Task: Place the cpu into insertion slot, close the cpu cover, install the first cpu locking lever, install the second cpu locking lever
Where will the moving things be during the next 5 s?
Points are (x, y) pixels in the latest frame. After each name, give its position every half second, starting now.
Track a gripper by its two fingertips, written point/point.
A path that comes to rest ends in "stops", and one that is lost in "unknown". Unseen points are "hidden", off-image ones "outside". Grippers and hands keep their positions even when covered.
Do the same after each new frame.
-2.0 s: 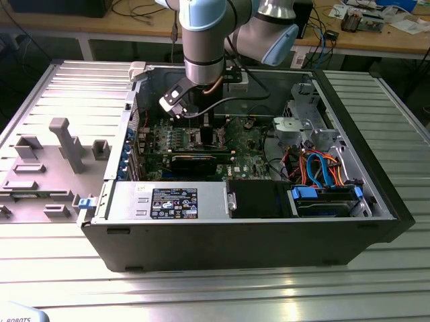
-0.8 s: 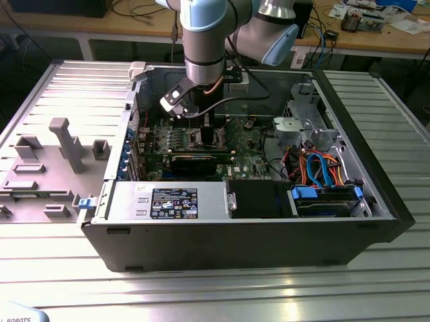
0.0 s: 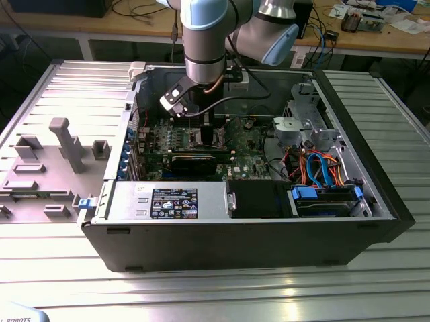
gripper: (207, 145)/(207, 129) (207, 145)/(207, 129) (207, 144)/(207, 129) (207, 143)/(207, 127) (207, 142)/(207, 126) (207, 142)/(207, 126) (207, 140)/(207, 129) (207, 135)/(207, 131) stops

